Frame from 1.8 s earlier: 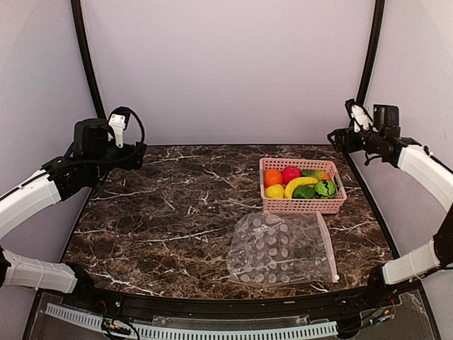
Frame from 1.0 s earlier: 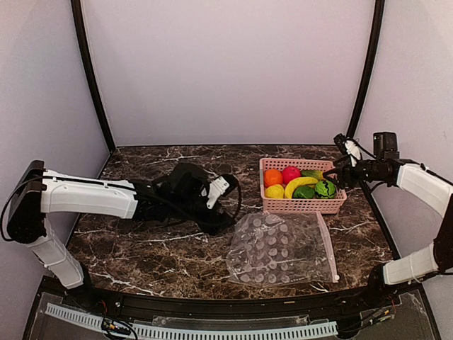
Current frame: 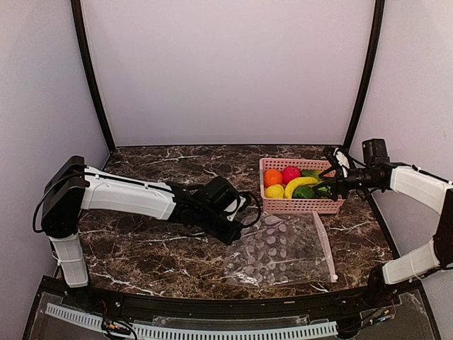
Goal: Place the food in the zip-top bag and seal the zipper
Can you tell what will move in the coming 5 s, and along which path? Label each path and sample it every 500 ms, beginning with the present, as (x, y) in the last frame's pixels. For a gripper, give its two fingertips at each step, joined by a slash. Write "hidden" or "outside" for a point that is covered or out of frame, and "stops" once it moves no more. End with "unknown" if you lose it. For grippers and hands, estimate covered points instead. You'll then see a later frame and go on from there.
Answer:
clear zip-top bag: (281, 250) (233, 240) (202, 238) (199, 238) (197, 237) (197, 237) (193, 237) (182, 230) (176, 207) (184, 193) (190, 191)
robot's left gripper: (238, 236)/(239, 236) (195, 219)/(195, 220) (165, 215)/(165, 215) (180, 177)/(198, 192) (225, 207)/(241, 218) (238, 226)/(252, 236) (240, 237)/(248, 244) (233, 233)/(233, 234) (201, 178)/(202, 179) (214, 175)/(215, 175) (215, 169)/(217, 170)
robot's right gripper: (313, 189)/(319, 177) (313, 190)/(319, 178) (313, 191)/(318, 179) (312, 192)/(318, 180) (312, 193)/(317, 180) (309, 194)/(314, 181) (308, 196)/(312, 182) (308, 194)/(313, 181) (264, 171)/(268, 166) (223, 169)/(230, 170) (221, 175)/(222, 175)

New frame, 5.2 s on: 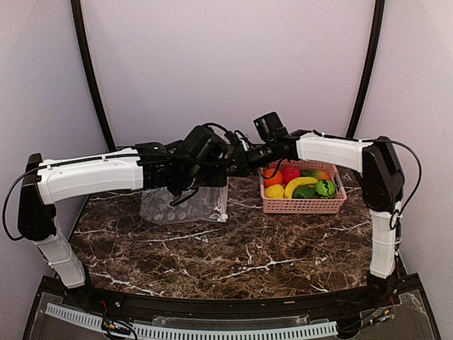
clear zip-top bag: (190, 191) (198, 177) (198, 179) (198, 181) (199, 179) (198, 175) (198, 178) (196, 183) (198, 181) (192, 185) (191, 184)
robot's left gripper: (204, 170)/(225, 170) (211, 175)/(229, 175) (208, 175)/(227, 176) (211, 169)/(227, 170) (213, 175)/(221, 177) (199, 163)/(200, 163) (190, 163)/(198, 164) (194, 169)/(206, 171) (195, 169)/(196, 169) (196, 169)/(197, 169) (198, 172)/(199, 172)
robot's right gripper: (219, 174)/(220, 174) (219, 162)/(220, 162) (222, 166)/(222, 166) (223, 168)/(224, 168) (224, 167)/(225, 167) (230, 175)/(231, 175) (234, 177)/(235, 177) (223, 181)/(223, 181) (238, 172)/(238, 172) (223, 175)/(229, 174) (264, 142)/(271, 139)

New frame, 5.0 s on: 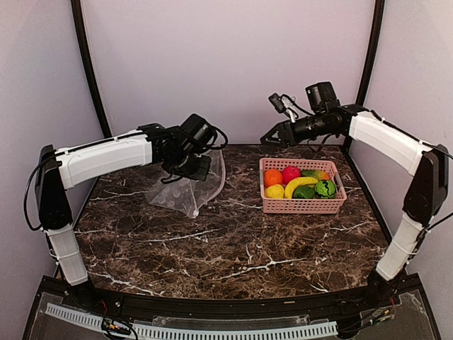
yellow banana bunch: (299, 186) (299, 186) (299, 186) (299, 186) (298, 186) (297, 186) (296, 181) (289, 162) (250, 170) (239, 180) (239, 191)
robot's left gripper: (198, 171)/(199, 172) (201, 174)/(201, 174) (201, 179)/(201, 179) (202, 180)/(202, 180) (200, 182)/(201, 182) (200, 183)/(200, 184) (201, 183)/(202, 184) (203, 182)/(204, 182) (206, 178)/(206, 178) (203, 168)/(204, 168) (209, 168)/(210, 168)
robot's right gripper: (261, 142)/(267, 139) (297, 166)/(302, 158) (309, 179)/(312, 171) (307, 184)/(310, 175) (306, 184)/(307, 176) (304, 186)/(304, 177) (305, 182)/(305, 176) (302, 161)/(303, 155) (261, 173)/(263, 168) (249, 185)/(251, 185) (249, 196)/(253, 196)

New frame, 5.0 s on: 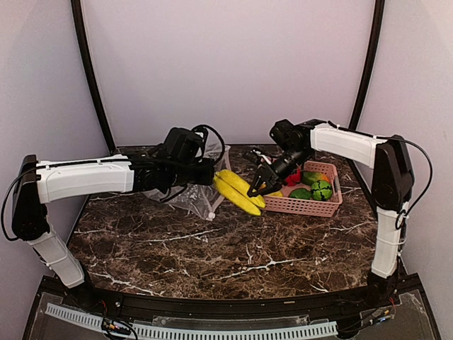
clear zip-top bag: (193, 185) (203, 183) (203, 197) (203, 200) (187, 186) (168, 153) (184, 177) (189, 178) (189, 183) stops
yellow banana bunch: (239, 191) (245, 193) (239, 195) (218, 197) (191, 199) (151, 179) (166, 192) stops
robot's left gripper: (211, 169)/(211, 169) (231, 176)/(231, 176) (229, 181)/(230, 181) (222, 184)/(223, 184) (210, 174)/(211, 174) (169, 138)/(169, 138) (187, 167)/(187, 167) (197, 169)/(197, 169) (199, 186)/(200, 186) (199, 175)/(200, 175) (199, 175)/(200, 175)
robot's right gripper: (250, 195)/(254, 196) (256, 196)/(261, 197) (251, 195)/(256, 194) (234, 187)/(243, 186) (256, 170)/(263, 167) (260, 168)/(266, 164) (272, 168)/(278, 162) (301, 182)/(310, 175) (317, 183)/(329, 173) (316, 193)/(328, 182) (317, 189)/(328, 180)

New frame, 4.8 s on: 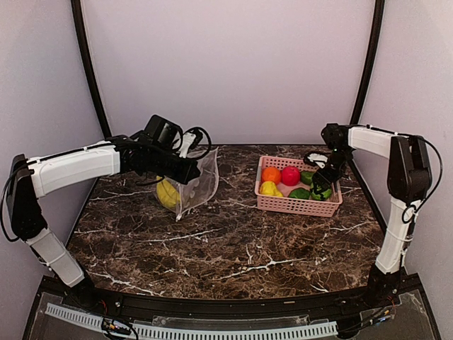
clear zip-top bag: (189, 183) (190, 182) (204, 176) (209, 174) (210, 175) (207, 176) (209, 176) (210, 176) (212, 176) (217, 172) (217, 163)
yellow banana bunch: (168, 193) (169, 193) (182, 193) (190, 193) (193, 194) (190, 195) (189, 196) (189, 196) (189, 196) (197, 193) (203, 191)
small striped watermelon: (321, 190) (314, 171) (267, 150) (241, 150) (234, 156) (231, 164) (229, 157) (222, 174) (215, 186) (218, 184) (215, 177)
robot's left gripper: (199, 175)/(200, 175) (202, 174)/(202, 174) (216, 171)/(217, 171) (224, 161)/(225, 161) (222, 160)/(223, 160) (218, 159)/(219, 159) (219, 162)/(219, 162) (219, 161)/(219, 161) (220, 160)/(220, 160) (212, 160)/(220, 159) (209, 142)/(210, 142)
robot's right gripper: (316, 192)/(328, 183) (311, 172)/(321, 164) (271, 152)/(274, 146) (241, 149)/(241, 151) (235, 153)/(241, 153) (228, 165)/(240, 161) (232, 153)/(245, 146) (222, 167)/(238, 156) (234, 158)/(248, 150) (240, 162)/(241, 162) (234, 150)/(235, 150)

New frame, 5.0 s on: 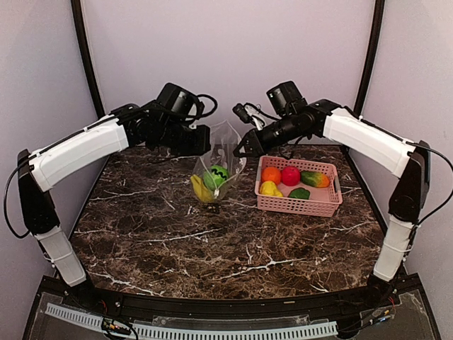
clear zip-top bag: (218, 163) (204, 161) (200, 159) (208, 166) (210, 171) (210, 172) (210, 171) (210, 172) (211, 172) (216, 174) (218, 170)
yellow banana bunch: (202, 191) (204, 197) (195, 195) (196, 197) (197, 199) (198, 200) stops
small striped watermelon: (216, 177) (206, 181) (196, 180) (198, 180) (204, 183) (208, 184) (208, 184) stops
green bell pepper: (300, 195) (300, 195) (300, 195) (300, 195) (300, 195) (300, 195) (299, 195) (298, 195) (298, 191) (295, 166) (245, 134)
robot's left gripper: (209, 147)/(210, 147) (190, 132)/(191, 132) (185, 139)/(185, 139) (204, 146)/(204, 147) (216, 156)/(216, 156) (208, 152)/(209, 152) (210, 154)/(211, 154) (210, 156)/(211, 156) (211, 156)/(212, 156) (221, 158)/(221, 157) (223, 148)/(223, 148)
robot's right gripper: (235, 153)/(236, 153) (225, 131)/(226, 131) (224, 133)/(232, 128) (283, 164)/(290, 155) (298, 190)/(305, 180) (300, 190)/(304, 177) (301, 201)/(302, 186) (298, 206)/(301, 190) (300, 202)/(304, 188) (296, 171)/(301, 157) (250, 140)/(246, 123)

